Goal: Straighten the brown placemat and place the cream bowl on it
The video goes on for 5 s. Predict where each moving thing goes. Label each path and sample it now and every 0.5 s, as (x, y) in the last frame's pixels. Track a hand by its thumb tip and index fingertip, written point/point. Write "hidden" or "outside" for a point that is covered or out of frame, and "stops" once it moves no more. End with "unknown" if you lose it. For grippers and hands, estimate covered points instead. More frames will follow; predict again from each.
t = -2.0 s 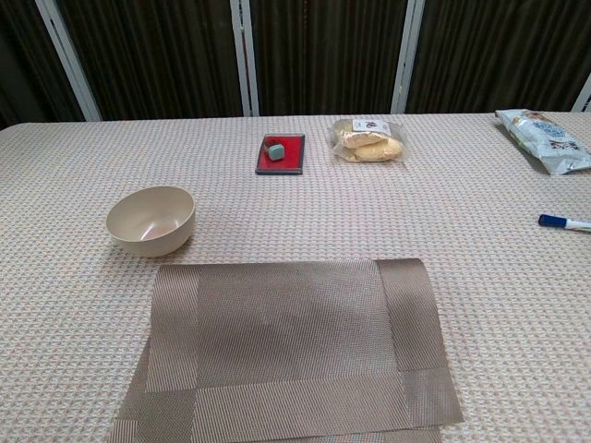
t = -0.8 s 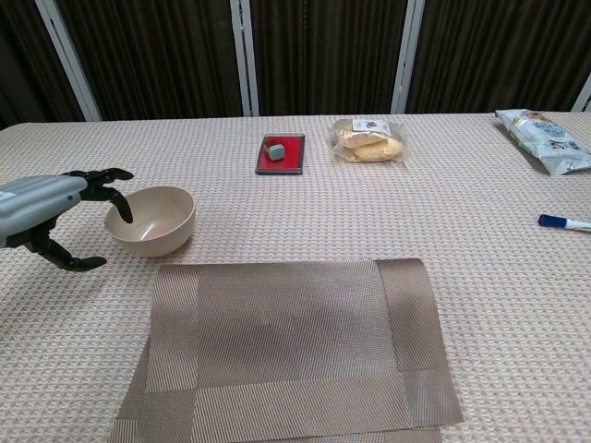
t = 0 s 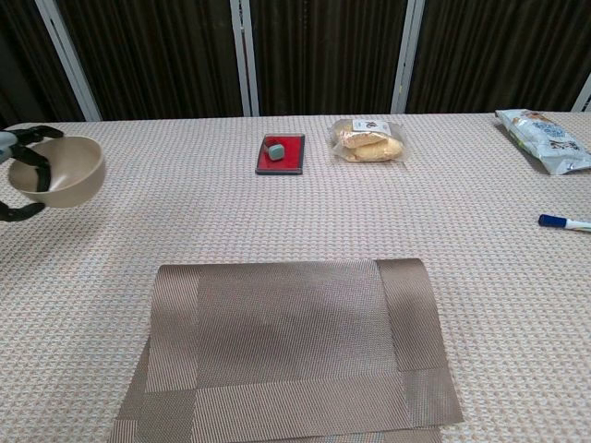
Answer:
cream bowl: (57, 172) (18, 205) (19, 215) stops
left robot hand: (43, 206)/(42, 191) (0, 231)/(1, 214) (79, 274)/(125, 197) (135, 425)/(187, 361) (123, 441)/(179, 388) (133, 441)/(181, 391) (132, 441)/(179, 389) (143, 427)/(181, 392) (155, 416)/(184, 400) (158, 417)/(177, 410) (161, 416)/(165, 415)

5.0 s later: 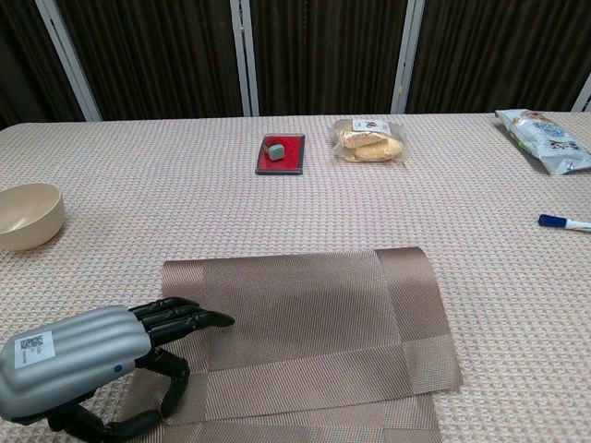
brown placemat: (296, 350) (295, 346) (283, 340) (276, 296) (264, 317) stops
left robot hand: (161, 416)/(165, 415) (173, 378)/(178, 377) (201, 209)/(205, 205) (163, 155)/(164, 150) (129, 170)/(130, 99) outside outside outside outside outside outside
right robot hand: outside outside outside outside outside outside outside (545, 414)/(400, 298) (480, 418)/(343, 334) (472, 431)/(341, 357) (460, 431)/(333, 361)

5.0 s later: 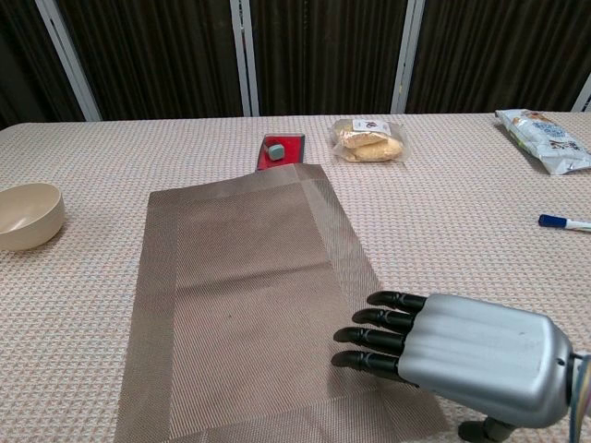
brown placemat: (264, 317) (264, 317) (263, 318) (272, 321) (313, 314) (390, 292) (418, 278) (413, 275) stops
left robot hand: outside outside outside outside outside outside outside outside outside (147, 272)/(196, 209) (166, 287)/(206, 232)
right robot hand: (460, 431)/(333, 361) (440, 422)/(319, 344) (411, 405)/(344, 361) (409, 383)/(400, 382) (451, 339)/(438, 339) (497, 241)/(473, 241) (529, 183)/(465, 176) (559, 162)/(441, 144) outside outside outside

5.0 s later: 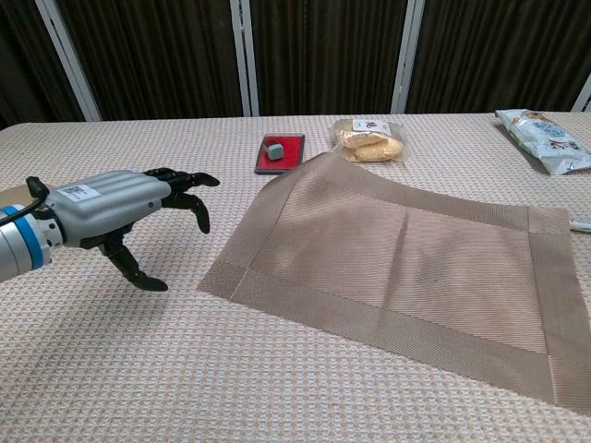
brown placemat: (413, 276) (413, 276) (413, 276) (413, 276) (413, 276) (414, 276) (416, 276) (416, 276) (416, 278) (405, 283) (362, 306)
left robot hand: (166, 287)/(206, 232) (202, 303)/(239, 252) (209, 303)/(246, 258) (206, 300)/(243, 256) (206, 295)/(242, 251) (206, 290)/(242, 246) (215, 281)/(243, 252) (221, 275)/(240, 260) (225, 272)/(229, 269) (212, 276)/(216, 273) (153, 324)/(159, 320)

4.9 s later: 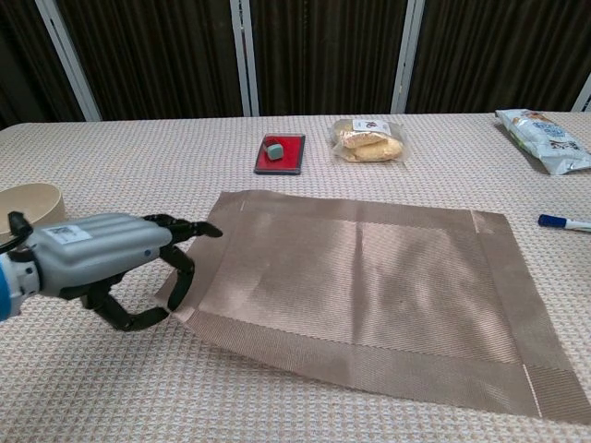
cream bowl: (19, 216) (19, 216) (19, 216) (19, 216) (19, 216) (19, 216) (14, 209) (76, 191) (204, 236) (265, 272) (271, 281)
brown placemat: (373, 301) (319, 328) (305, 336) stops
left robot hand: (166, 313)/(172, 308) (102, 369)/(109, 365) (73, 406)/(75, 389) (38, 325)/(90, 257) (10, 278)/(43, 199) (0, 261)/(6, 213) (0, 244)/(1, 226) (55, 226)/(52, 212) (173, 270)/(173, 257) (212, 292)/(251, 225) outside

